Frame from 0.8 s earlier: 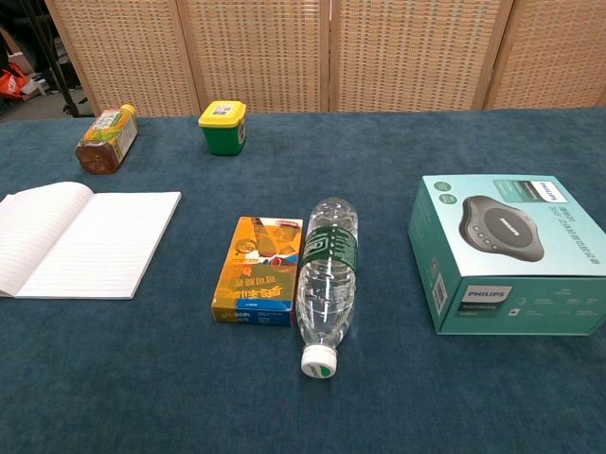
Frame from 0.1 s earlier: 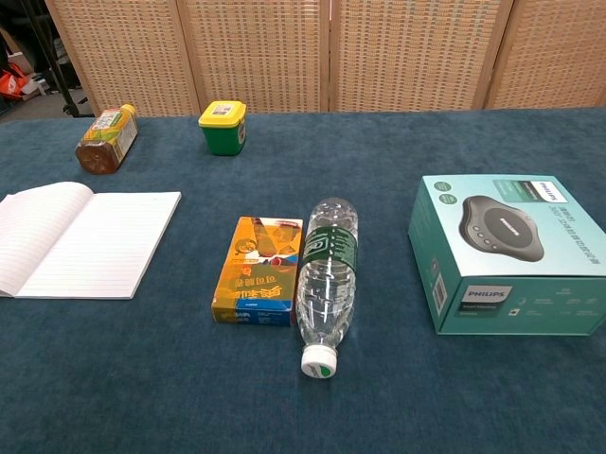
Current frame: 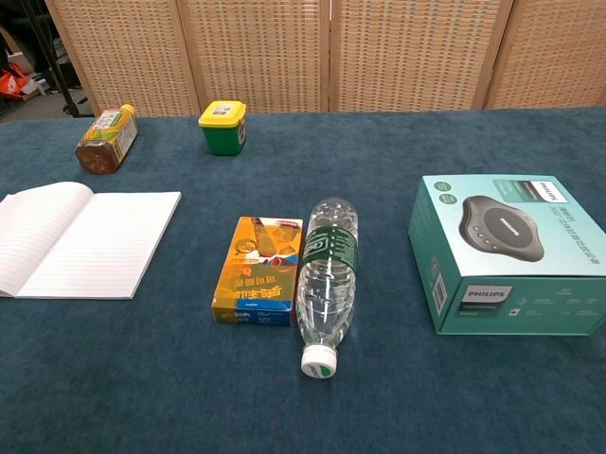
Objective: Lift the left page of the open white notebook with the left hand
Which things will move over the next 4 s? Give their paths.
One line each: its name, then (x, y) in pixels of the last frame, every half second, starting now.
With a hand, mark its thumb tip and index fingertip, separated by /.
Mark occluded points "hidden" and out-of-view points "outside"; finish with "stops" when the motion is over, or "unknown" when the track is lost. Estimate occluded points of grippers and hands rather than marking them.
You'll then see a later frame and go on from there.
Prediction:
white notebook: (54, 242) (54, 242) (54, 242) (54, 242) (54, 241) (55, 237) (67, 222) (113, 222) (131, 230)
left robot hand: outside outside (0, 265)/(7, 217) (0, 264)/(3, 215) (0, 264)/(2, 215) outside (0, 225)/(57, 173) (40, 231)/(113, 183) (55, 206)/(116, 131)

